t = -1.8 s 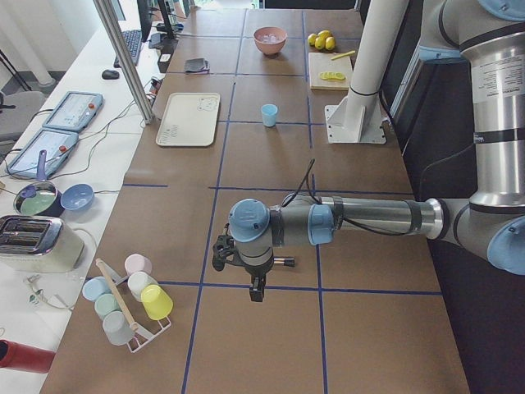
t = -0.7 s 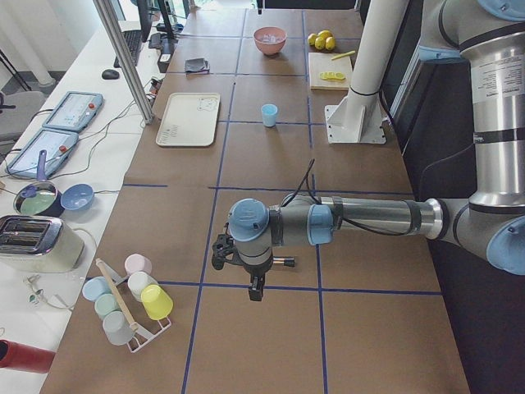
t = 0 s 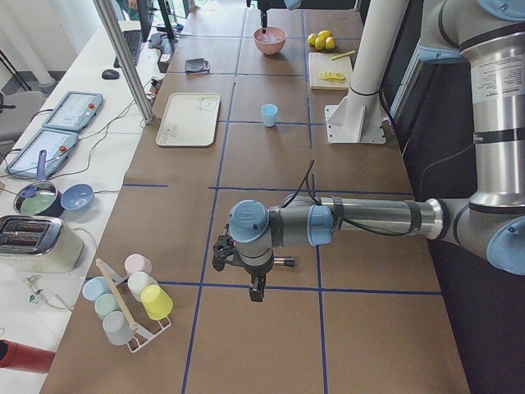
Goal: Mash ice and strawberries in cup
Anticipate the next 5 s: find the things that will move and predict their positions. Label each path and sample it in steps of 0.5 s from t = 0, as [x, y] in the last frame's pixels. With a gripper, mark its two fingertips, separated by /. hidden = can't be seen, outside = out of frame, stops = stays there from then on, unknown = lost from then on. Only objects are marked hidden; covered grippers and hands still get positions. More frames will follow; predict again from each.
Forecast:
clear ice cube: [267, 39] [267, 39] [267, 39] [263, 37] [256, 35] [260, 53] [265, 76] [271, 99] hidden hidden hidden
robot's right gripper: [264, 34]/[263, 27] [267, 40]/[266, 33] [268, 43]/[267, 36] [266, 42]/[266, 39] [257, 36]/[256, 35] [255, 50]/[254, 49] [263, 82]/[263, 80] [274, 103]/[274, 100] [272, 109]/[272, 106] [271, 110]/[271, 104] [266, 98]/[266, 89]

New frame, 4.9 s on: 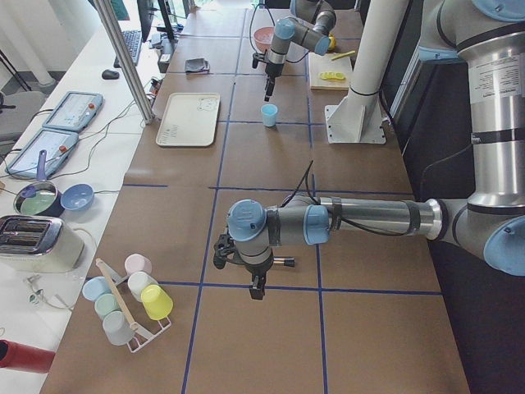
robot's right gripper: [267, 102]/[268, 92] [261, 75]/[260, 66] [264, 52]/[262, 44] [270, 40]/[269, 33] [271, 39]/[274, 33] [275, 38]/[278, 33] [275, 40]/[278, 35] [275, 42]/[278, 37] stops

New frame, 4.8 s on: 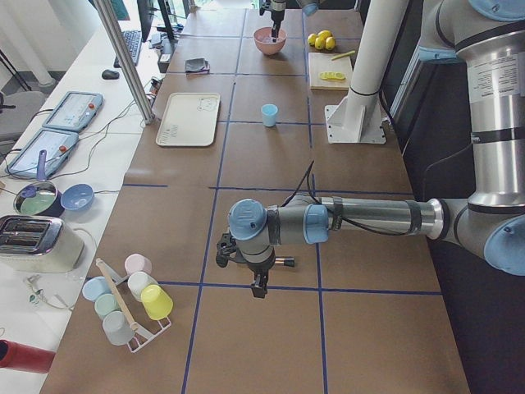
clear ice cube: [274, 39] [274, 39] [274, 39] [271, 36] [267, 40] [262, 51] [262, 66] [264, 84] [266, 99] hidden hidden
robot's left gripper: [264, 291]/[270, 262] [264, 289]/[270, 260] [265, 289]/[270, 260] [265, 289]/[270, 260] [263, 285]/[269, 256] [263, 277]/[270, 249] stops
robot's right gripper: [275, 43]/[277, 39] [274, 43]/[276, 38] [274, 42]/[275, 39] [273, 38]/[273, 36] [266, 35]/[266, 33] [259, 47]/[259, 45] [263, 70]/[263, 68] [265, 93]/[265, 90] [268, 100]/[268, 97] [271, 105]/[273, 97] [265, 101]/[267, 90]

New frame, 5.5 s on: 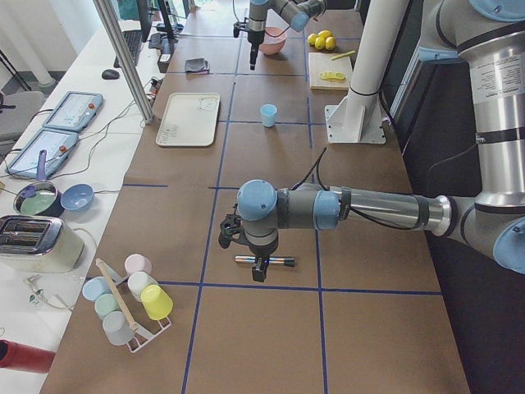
clear ice cube: [272, 38] [272, 38] [272, 38] [272, 38] [272, 38] [272, 38] [268, 36] [262, 35] [262, 54] [263, 75] [263, 95]
robot's right gripper: [253, 69]/[255, 59] [257, 41]/[257, 32] [265, 34]/[264, 26] [268, 38]/[267, 31] [271, 39]/[270, 33] [272, 40]/[271, 35] [272, 39]/[272, 37] [263, 36]/[262, 34] [252, 49]/[252, 48] [256, 72]/[256, 70] [263, 94]/[264, 91]

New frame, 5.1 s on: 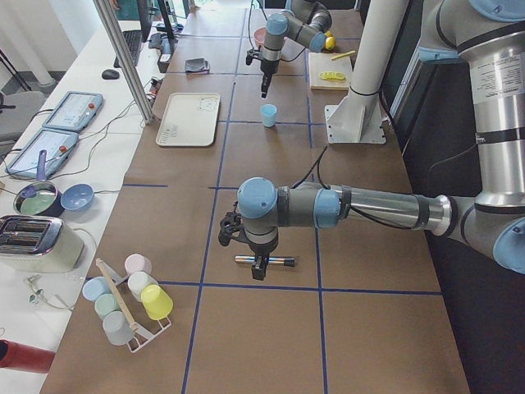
clear ice cube: [263, 98] [266, 104] [268, 108] hidden hidden hidden hidden hidden hidden hidden hidden
robot's left gripper: [262, 274]/[270, 246] [262, 274]/[270, 246] [262, 274]/[270, 246] [262, 274]/[270, 246] [262, 274]/[269, 246] [251, 266]/[260, 238] [232, 251]/[244, 225] [229, 247]/[242, 221] [234, 243]/[244, 217] [248, 233]/[256, 210] [260, 224]/[265, 204]
robot's right gripper: [264, 96]/[265, 94] [269, 105]/[270, 103] [269, 108]/[272, 99] [266, 106]/[270, 95] [245, 82]/[249, 72] [237, 47]/[237, 38] [245, 19]/[242, 12] [263, 5]/outside [271, 4]/outside stops

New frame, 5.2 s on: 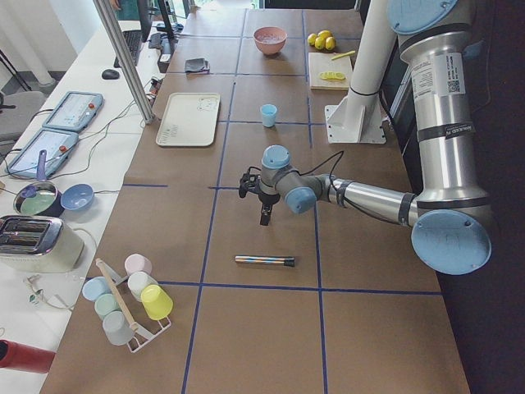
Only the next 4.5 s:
red strawberry: hidden hidden hidden [267, 211] [267, 177] [268, 144] [268, 122] hidden hidden hidden
robot's left gripper: [264, 224]/[268, 204] [265, 226]/[269, 207] [266, 225]/[270, 207] [268, 223]/[271, 211] [265, 204]/[267, 198] [259, 154]/[261, 148] [271, 112]/[272, 108] [271, 100]/[271, 96] [271, 102]/[271, 91] [268, 112]/[271, 99]

